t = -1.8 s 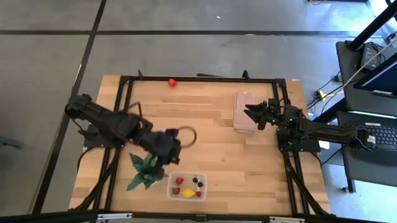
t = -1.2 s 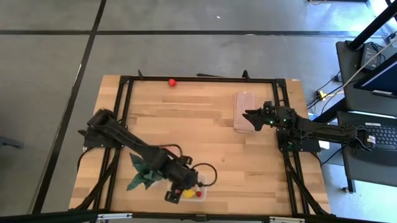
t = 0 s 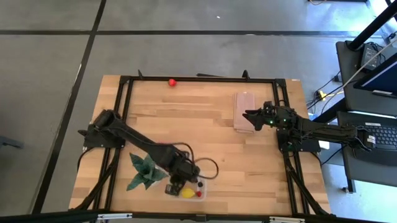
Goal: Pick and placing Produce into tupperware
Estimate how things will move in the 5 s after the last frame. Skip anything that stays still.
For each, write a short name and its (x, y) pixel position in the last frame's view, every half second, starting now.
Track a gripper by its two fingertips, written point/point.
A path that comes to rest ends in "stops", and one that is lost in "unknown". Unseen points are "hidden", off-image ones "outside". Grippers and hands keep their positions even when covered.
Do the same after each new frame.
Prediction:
robot's left gripper: (183, 176)/(183, 178) (181, 126)/(182, 126) (178, 99)/(180, 109) (179, 93)/(181, 106) (181, 116)/(178, 124) (178, 126)/(174, 132) (169, 136)/(166, 141) (167, 140)/(163, 145) (165, 142)/(162, 147) (168, 143)/(166, 147) (170, 142)/(169, 145)

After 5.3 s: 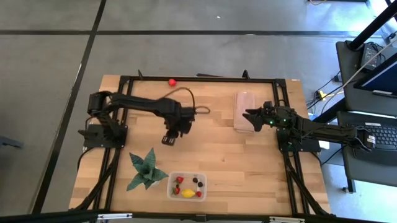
small pink fruit: hidden (190, 147) (200, 172) hidden hidden hidden (195, 186) stops
robot's left gripper: (177, 134)/(176, 137) (190, 146)/(188, 148) (201, 170)/(199, 173) (202, 181)/(201, 183) (195, 180)/(194, 182) (196, 174)/(194, 181) (194, 162)/(191, 175) (192, 137)/(189, 149) (188, 84)/(189, 93) (179, 61)/(184, 67) (180, 67)/(185, 73)
robot's right gripper: (242, 115)/(245, 111) (243, 113)/(246, 110) (243, 114)/(245, 112) (242, 120)/(244, 118) (243, 123)/(246, 121) (243, 123)/(246, 121) (243, 123)/(246, 121) (243, 123)/(246, 121) (243, 119)/(246, 117) stops

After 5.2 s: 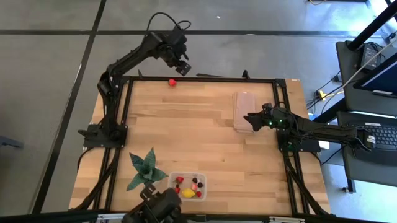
robot's left gripper: (177, 65)/(183, 69) (177, 63)/(183, 68) (175, 63)/(184, 71) (179, 63)/(188, 72) (177, 64)/(187, 73) (176, 69)/(185, 76) (174, 74)/(184, 79) (167, 76)/(177, 79) (166, 80)/(175, 83) stops

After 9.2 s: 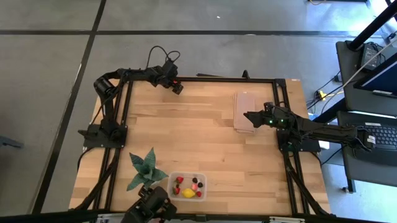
large red strawberry: (173, 82) (173, 82) (173, 82) (173, 86) (172, 96) (171, 106) (178, 136) (188, 166) (191, 171) hidden hidden
robot's left gripper: (170, 82)/(178, 87) (169, 82)/(176, 87) (171, 83)/(175, 86) (173, 81)/(177, 84) (178, 70)/(182, 73) (177, 85)/(176, 92) (179, 140)/(175, 147) (190, 166)/(187, 174) (189, 174)/(187, 182) (188, 178)/(186, 186) (191, 180)/(189, 188)
robot's right gripper: (243, 114)/(247, 113) (243, 114)/(247, 113) (243, 114)/(247, 113) (244, 114)/(247, 112) (243, 114)/(247, 112) (243, 114)/(247, 112) (243, 117)/(245, 116) (242, 119)/(245, 119) stops

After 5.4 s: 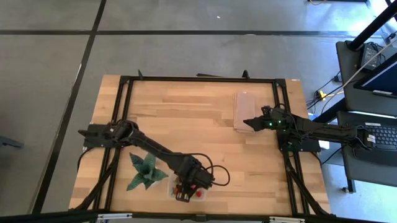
robot's left gripper: (190, 179)/(188, 188) (193, 169)/(190, 182) (197, 99)/(198, 115) (166, 45)/(173, 60) (143, 44)/(152, 58) (137, 70)/(145, 81) (129, 81)/(138, 88) (135, 86)/(144, 92) (140, 89)/(148, 95) stops
robot's right gripper: (243, 121)/(246, 120) (243, 121)/(246, 120) (244, 109)/(246, 104) (270, 68)/(277, 60) (271, 67)/(279, 59) (263, 81)/(271, 75) (265, 87)/(272, 82) (264, 89)/(271, 84) (263, 90)/(270, 85) (260, 94)/(267, 89) (260, 94)/(266, 90)

